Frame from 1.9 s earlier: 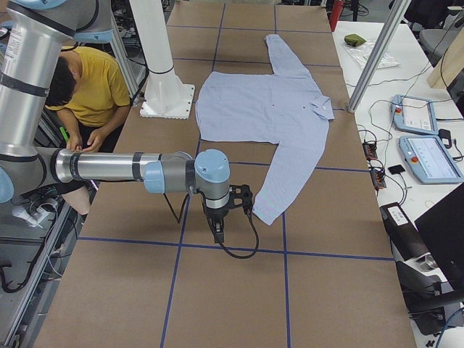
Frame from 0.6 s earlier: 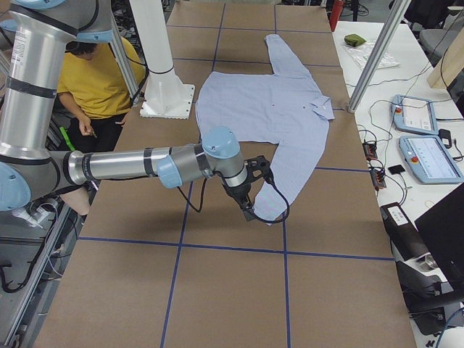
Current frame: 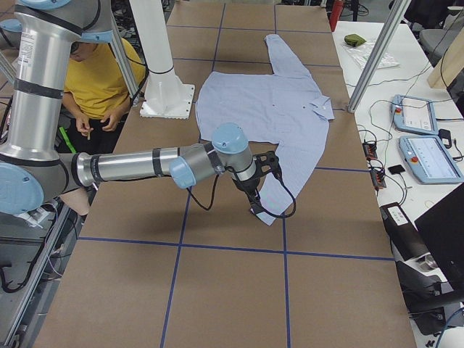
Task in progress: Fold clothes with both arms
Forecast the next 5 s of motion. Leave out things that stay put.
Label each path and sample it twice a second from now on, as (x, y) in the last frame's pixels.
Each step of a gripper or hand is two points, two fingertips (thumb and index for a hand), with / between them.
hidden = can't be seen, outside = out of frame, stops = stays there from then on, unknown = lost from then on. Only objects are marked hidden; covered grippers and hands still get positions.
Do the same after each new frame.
light blue long-sleeved shirt: (271, 118) (271, 118) (271, 118) (271, 118) (271, 118) (271, 118) (271, 118) (270, 115) (270, 112) (268, 108) (266, 103)
hand on the left: (91, 130)/(88, 136) (89, 116)/(86, 121) (87, 104)/(85, 108) outside outside outside outside outside (99, 135)/(98, 142) (104, 130)/(102, 138) (109, 125)/(107, 133)
hand on the right: (102, 120)/(103, 129) (97, 126)/(97, 134) (93, 132)/(92, 138) (94, 132)/(94, 138) (96, 132)/(96, 138) (99, 131)/(98, 138) (101, 131)/(100, 138) outside outside outside (96, 131)/(91, 138)
robot's right gripper: (252, 189)/(260, 211) (260, 181)/(261, 202) (261, 190)/(259, 210) (260, 197)/(257, 213) (258, 203)/(255, 216) (257, 204)/(255, 215) (256, 208)/(256, 209) (265, 185)/(265, 185) (290, 124)/(290, 124) (301, 87)/(301, 87) (295, 81)/(295, 81)

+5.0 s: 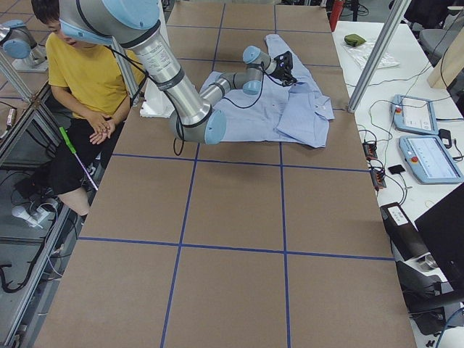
robot's left gripper: outside outside outside outside outside outside (274, 4)/(268, 10) (271, 19)/(267, 24) (269, 30)/(268, 33) (270, 35)/(270, 38) (271, 37)/(270, 39)
robot's right gripper: (295, 81)/(295, 81) (287, 82)/(287, 82) (274, 83)/(274, 83) (271, 78)/(271, 83) (277, 72)/(277, 80) (297, 76)/(297, 87) (298, 107)/(302, 122) (291, 132)/(298, 151) (287, 137)/(294, 157) stops

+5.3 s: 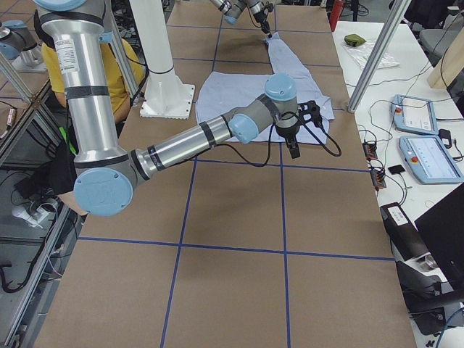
robot's left gripper: (271, 39)/(271, 39) (273, 38)/(273, 38) (283, 40)/(283, 40) (280, 68)/(280, 68) (276, 86)/(276, 86) (270, 99)/(270, 99) (267, 107)/(265, 108) (263, 96)/(257, 101) (253, 75)/(245, 78) (243, 63)/(237, 67) (230, 66)/(226, 72)
robot's right gripper: (288, 136)/(294, 156) (288, 136)/(294, 156) (287, 136)/(294, 156) (287, 137)/(294, 157) (287, 137)/(294, 157) (287, 137)/(293, 157) (287, 137)/(294, 157) (283, 128)/(287, 148) (256, 116)/(255, 133) (228, 116)/(225, 131) (219, 118)/(216, 133)

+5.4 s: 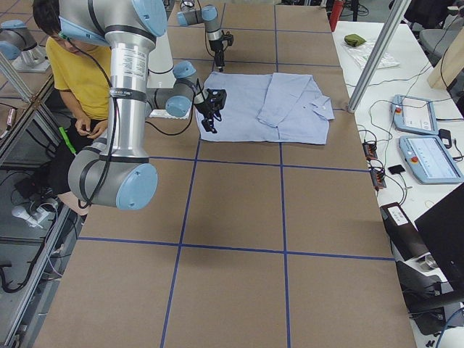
robot's left gripper: (224, 67)/(222, 73) (218, 71)/(217, 74) (217, 72)/(216, 75) (217, 73)/(216, 76) (214, 75)/(214, 75) stops
robot's right gripper: (219, 118)/(216, 133) (219, 118)/(216, 133) (219, 118)/(215, 133) (219, 118)/(215, 133) (219, 118)/(215, 133) (217, 118)/(213, 133) (211, 117)/(207, 132) (209, 125)/(205, 135) (207, 133)/(205, 140) (205, 136)/(203, 143) (203, 139)/(202, 144)

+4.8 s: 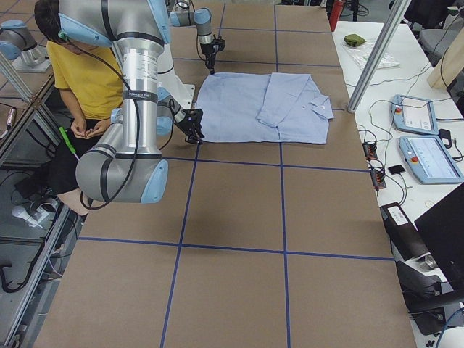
light blue long-sleeved shirt: (262, 108) (262, 108) (262, 108) (262, 106) (262, 105) (260, 103) (258, 101) (257, 99) (262, 101) (268, 102) (270, 103)
robot's left gripper: (213, 75)/(213, 75) (213, 75)/(213, 75) (213, 75)/(213, 75) (213, 75)/(213, 75) (212, 69)/(212, 69) (203, 39)/(203, 39) (213, 41)/(213, 41) (249, 45)/(249, 45) (270, 48)/(270, 48) (281, 62)/(281, 62) (286, 68)/(286, 68)
robot's right gripper: (204, 138)/(202, 144) (203, 139)/(202, 143) (202, 139)/(201, 142) (202, 140)/(202, 140) (203, 129)/(203, 129) (195, 102)/(195, 102) (208, 93)/(208, 93) (244, 91)/(244, 91) (272, 98)/(272, 98) (290, 113)/(290, 113) (298, 120)/(298, 120)

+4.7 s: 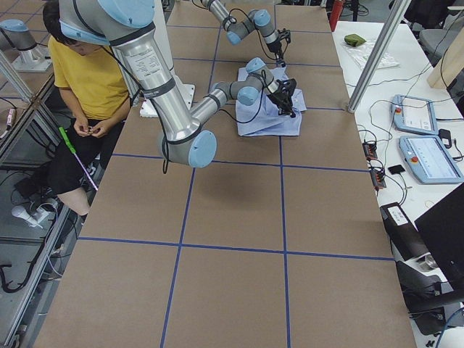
robot's left gripper: (284, 66)/(284, 66) (287, 67)/(287, 67) (289, 64)/(289, 64) (291, 59)/(288, 64) (285, 54)/(279, 62) (264, 57)/(258, 63) (251, 65)/(247, 70) (247, 70)/(244, 74) (245, 72)/(245, 72) (245, 67)/(245, 67) (266, 62)/(266, 62)
robot's right gripper: (294, 117)/(294, 117) (301, 120)/(301, 120) (302, 122)/(302, 122) (301, 119)/(300, 123) (300, 113)/(297, 126) (297, 111)/(294, 124) (296, 110)/(293, 124) (295, 109)/(292, 123) (293, 109)/(291, 123) (293, 110)/(290, 123) (290, 109)/(287, 122)

